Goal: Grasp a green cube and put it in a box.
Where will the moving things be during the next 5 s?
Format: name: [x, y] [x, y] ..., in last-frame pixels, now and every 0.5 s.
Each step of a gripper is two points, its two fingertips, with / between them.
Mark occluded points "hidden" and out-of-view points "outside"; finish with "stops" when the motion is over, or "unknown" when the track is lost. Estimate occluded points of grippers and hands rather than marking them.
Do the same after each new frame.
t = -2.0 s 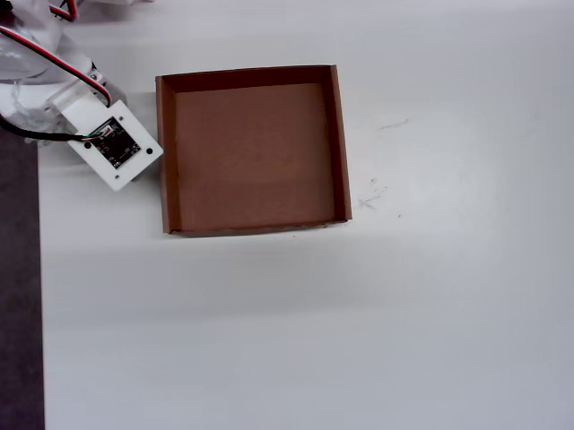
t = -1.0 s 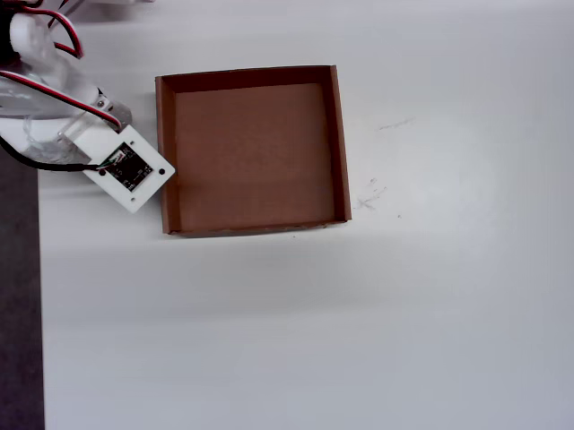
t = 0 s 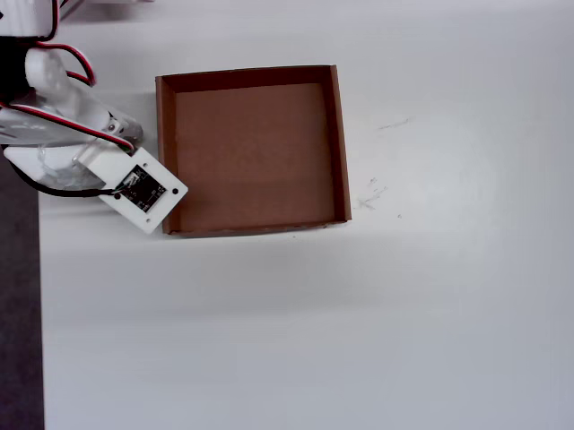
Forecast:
green cube: hidden hidden hidden hidden [110, 142] [160, 140] [213, 137] [222, 139] [228, 140] [224, 139] [212, 133]
white gripper: [144, 148]/[109, 181] [142, 151]/[111, 181] [140, 155]/[113, 181] [140, 153]/[114, 178] [131, 135]/[103, 163] [178, 129]/[151, 158] [231, 126]/[205, 155] [239, 127]/[214, 156] [245, 126]/[222, 157] [247, 124]/[220, 158] [231, 117]/[195, 151]

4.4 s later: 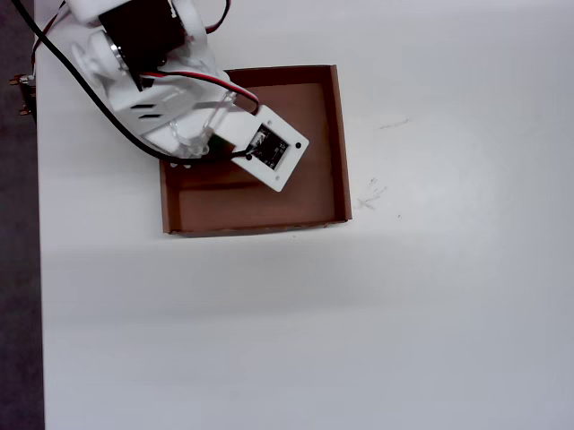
green cube: [227, 141] [212, 133] stops
white gripper: [248, 124]/[222, 158] [246, 124]/[212, 160] [174, 89]/[129, 115] [128, 73]/[75, 88] [122, 82]/[66, 88] stops

